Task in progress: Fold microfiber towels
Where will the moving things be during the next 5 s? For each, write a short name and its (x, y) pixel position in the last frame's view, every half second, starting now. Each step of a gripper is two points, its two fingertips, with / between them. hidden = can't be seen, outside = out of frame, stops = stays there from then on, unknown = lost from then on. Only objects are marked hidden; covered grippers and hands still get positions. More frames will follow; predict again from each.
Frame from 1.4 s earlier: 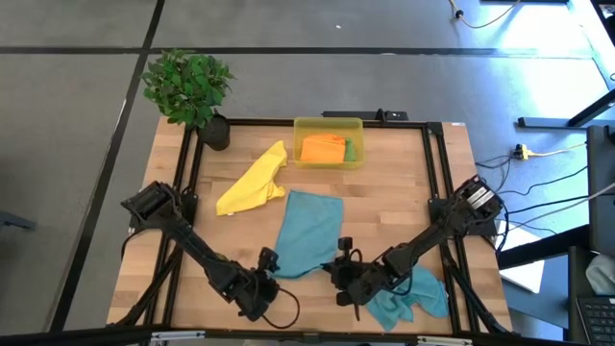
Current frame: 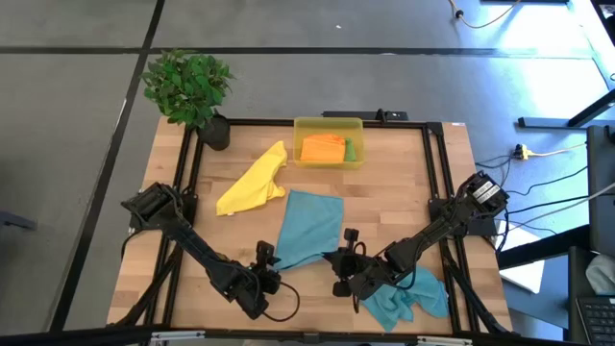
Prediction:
blue microfiber towel: (309, 230) (312, 234) (314, 237) (316, 241) (315, 237) (314, 232) (315, 230) stops
robot's left gripper: (280, 260)/(278, 270) (278, 274)/(277, 274) (283, 283)/(283, 283) (290, 265)/(290, 265) (289, 256)/(289, 256) (289, 221)/(289, 221) (292, 217)/(292, 217) (293, 209)/(293, 212) (295, 198)/(295, 205) (299, 234)/(298, 240) (296, 236)/(296, 242)
robot's right gripper: (322, 255)/(322, 255) (330, 277)/(330, 277) (340, 283)/(340, 283) (342, 256)/(342, 256) (342, 248)/(342, 248) (339, 221)/(339, 221) (340, 217)/(340, 217) (340, 215)/(341, 213) (342, 211)/(345, 206) (338, 236)/(340, 230) (339, 237)/(341, 232)

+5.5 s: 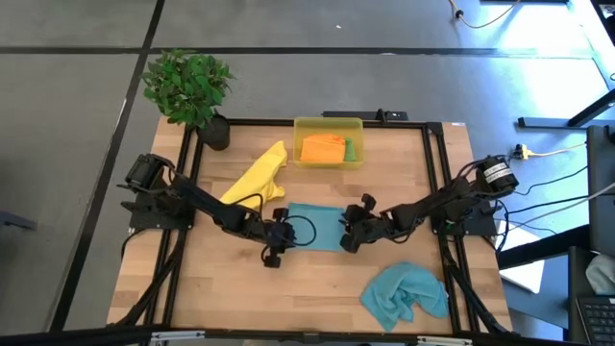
robot's left gripper: (296, 240)/(295, 246) (290, 239)/(289, 245) (289, 226)/(288, 232) (302, 210)/(301, 216) (297, 240)/(295, 247) (305, 252)/(299, 262) (307, 256)/(301, 265) (308, 255)/(302, 261) (305, 255)/(303, 258) (305, 253)/(305, 253) (307, 251)/(307, 251)
robot's right gripper: (339, 221)/(342, 216) (343, 213)/(345, 208) (345, 232)/(347, 227) (342, 260)/(344, 255) (343, 260)/(342, 253) (345, 266)/(342, 253) (345, 266)/(341, 251) (345, 266)/(341, 251) (347, 265)/(342, 250) (346, 264)/(342, 249) (342, 263)/(338, 248)

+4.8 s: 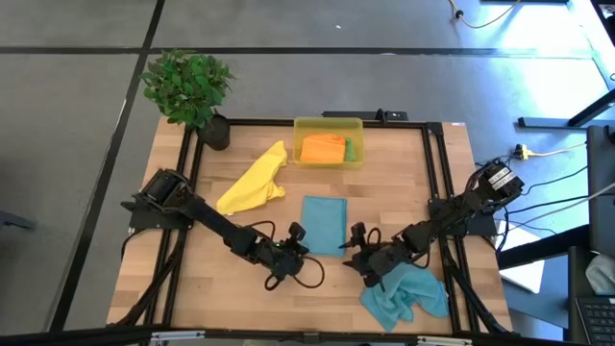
robot's left gripper: (308, 250)/(308, 250) (305, 250)/(303, 254) (301, 243)/(295, 249) (307, 245)/(302, 250) (304, 250)/(304, 250) (305, 252)/(305, 252) (308, 250)/(308, 250) (311, 246)/(311, 246) stops

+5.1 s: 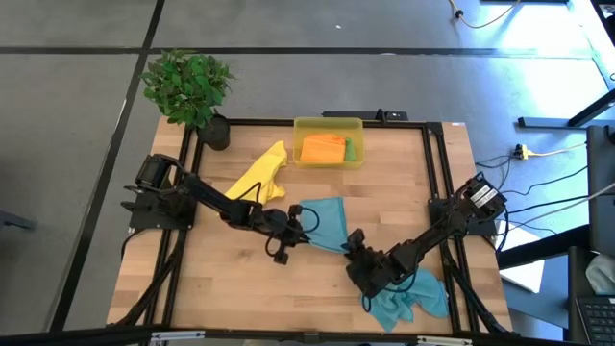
blue microfiber towel: (325, 224) (324, 227) (319, 252) (310, 259) (309, 250) (310, 240) (310, 236) (308, 265) stops
robot's left gripper: (311, 242)/(311, 242) (306, 247)/(306, 247) (296, 273)/(296, 273) (292, 278)/(292, 278) (290, 260)/(290, 260) (288, 243)/(288, 243) (287, 248)/(287, 248) (285, 274)/(285, 274) (285, 251)/(285, 251) (283, 264)/(283, 264) (285, 261)/(284, 265)
robot's right gripper: (347, 254)/(343, 245) (343, 255)/(343, 254) (332, 277)/(332, 277) (334, 287)/(334, 287) (329, 263)/(329, 263) (328, 248)/(328, 247) (328, 253)/(327, 253) (325, 282)/(325, 282) (332, 268)/(332, 268) (329, 268)/(329, 268) (329, 270)/(329, 262)

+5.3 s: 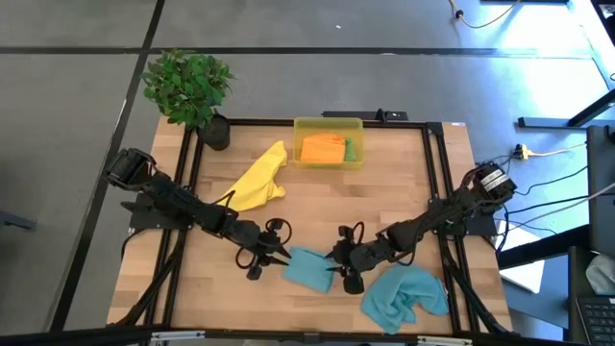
robot's left gripper: (291, 259)/(289, 265) (298, 261)/(296, 266) (298, 257)/(297, 262) (296, 268)/(294, 273) (295, 270)/(290, 283) (293, 267)/(286, 279) (295, 262)/(288, 272) (294, 266)/(287, 277) (294, 266)/(288, 277) (296, 267)/(290, 277) (297, 264)/(291, 273)
robot's right gripper: (328, 271)/(327, 260) (318, 281)/(317, 274) (318, 276)/(318, 270) (319, 280)/(317, 272) (324, 297)/(319, 280) (324, 288)/(321, 270) (323, 270)/(322, 255) (317, 269)/(316, 254) (308, 261)/(308, 256) (308, 253)/(308, 251) (309, 253)/(309, 252)

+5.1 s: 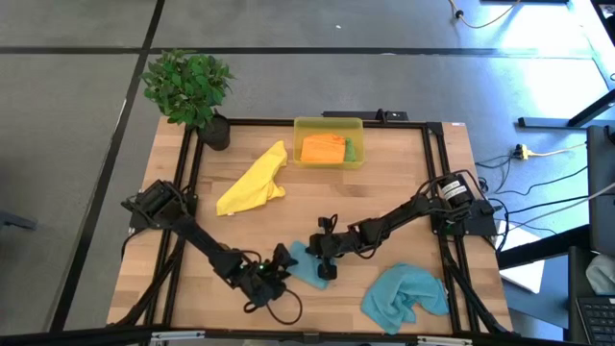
blue microfiber towel: (308, 264) (307, 264) (308, 264) (308, 264) (308, 264) (307, 264) (307, 264) (310, 265) (314, 256) (318, 249) (320, 248)
robot's left gripper: (297, 261)/(291, 271) (297, 257)/(292, 265) (297, 264)/(291, 272) (296, 267)/(293, 270) (293, 268)/(289, 272) (296, 255)/(290, 262) (295, 260)/(292, 263) (295, 265)/(295, 265) (303, 256)/(303, 256) (308, 252)/(308, 252) (307, 251)/(307, 251)
robot's right gripper: (309, 253)/(309, 252) (310, 253)/(310, 252) (310, 253)/(310, 253) (309, 252)/(309, 251) (309, 253)/(309, 252) (309, 252)/(309, 251) (309, 252)/(309, 251) (310, 253)/(310, 252) (318, 278)/(316, 262) (328, 271)/(328, 253) (329, 265)/(329, 260)

